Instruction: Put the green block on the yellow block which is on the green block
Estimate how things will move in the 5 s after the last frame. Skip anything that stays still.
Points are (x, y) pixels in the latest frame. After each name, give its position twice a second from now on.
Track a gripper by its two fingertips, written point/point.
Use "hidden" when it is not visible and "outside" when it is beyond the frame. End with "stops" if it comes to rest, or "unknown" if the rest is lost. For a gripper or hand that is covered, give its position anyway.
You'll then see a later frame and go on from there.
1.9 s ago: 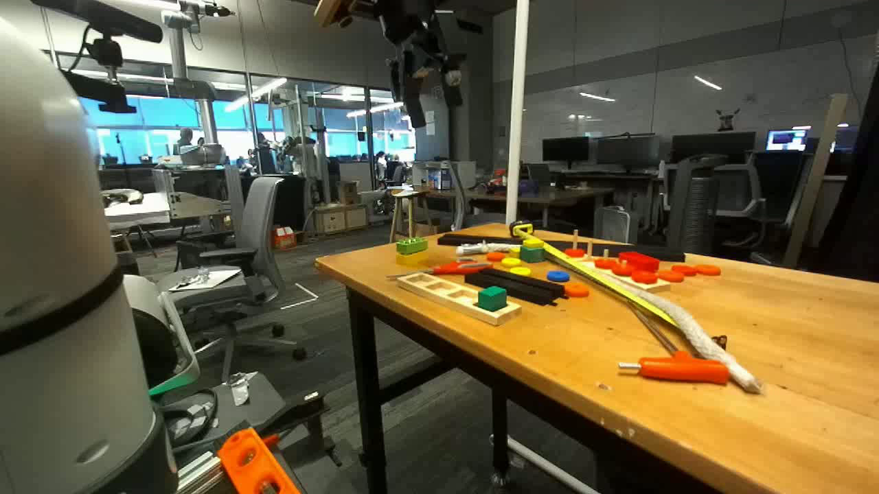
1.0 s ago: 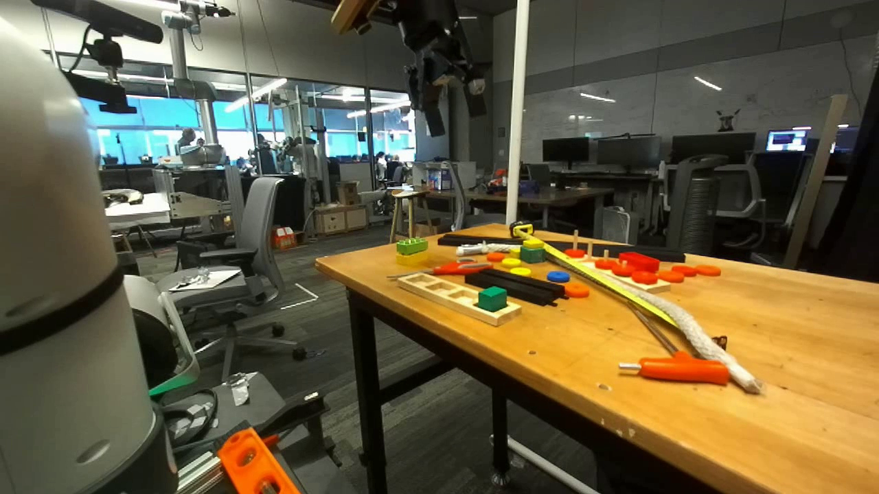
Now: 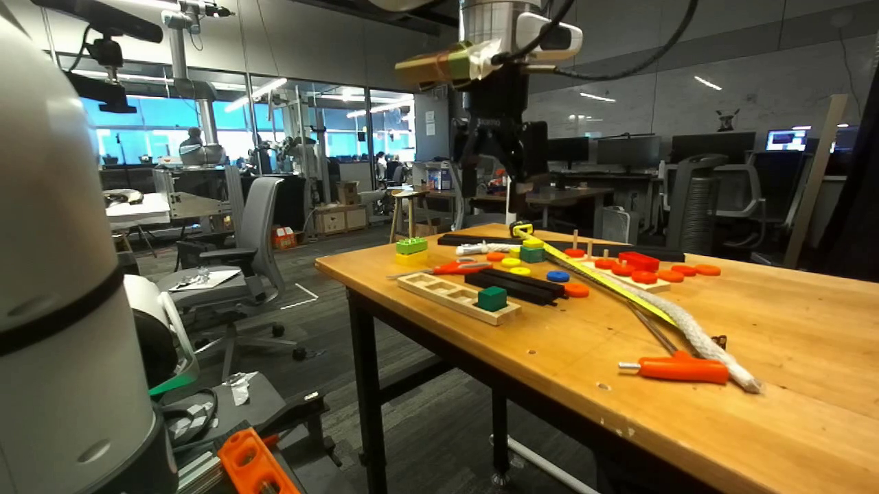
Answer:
green block: (492, 299) (492, 299) (492, 299) (492, 299) (492, 299) (492, 299) (498, 299) (504, 285) (512, 248) (523, 218) (535, 213)
gripper: (516, 211)/(471, 198) (508, 247)/(466, 224) (498, 282)/(458, 255) (497, 296)/(456, 270) (516, 300)/(470, 277) (520, 307)/(481, 289) (510, 305)/(496, 299) (518, 288)/(503, 283) (524, 246)/(510, 244) (533, 210)/(519, 210) (548, 210)/(535, 209)

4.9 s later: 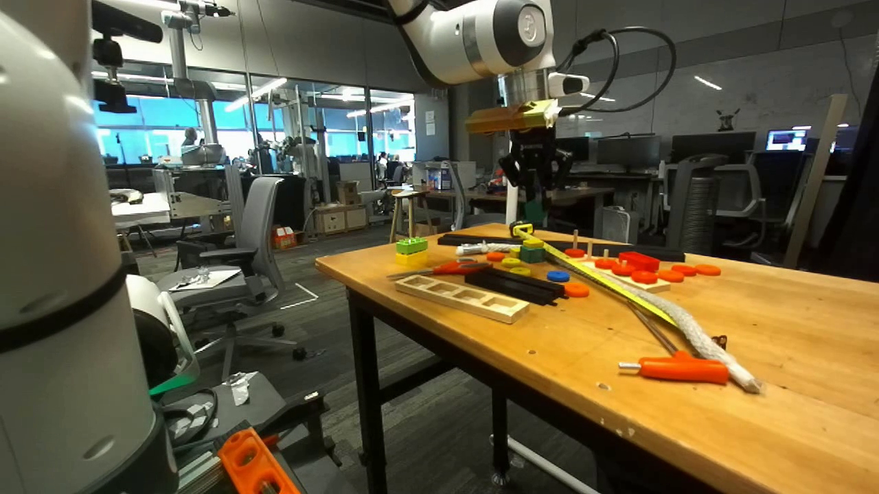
green block: (534, 213) (539, 217) (532, 222) (532, 226) (531, 230) stops
gripper: (547, 209)/(534, 209) (551, 216)/(539, 214) (542, 223)/(531, 220) (541, 226)/(531, 223) (540, 233)/(531, 230) (541, 235)/(529, 231) (552, 233)/(524, 223) (558, 211)/(527, 203) (568, 126)/(534, 130) (553, 71)/(520, 90) (494, 102)/(462, 119)

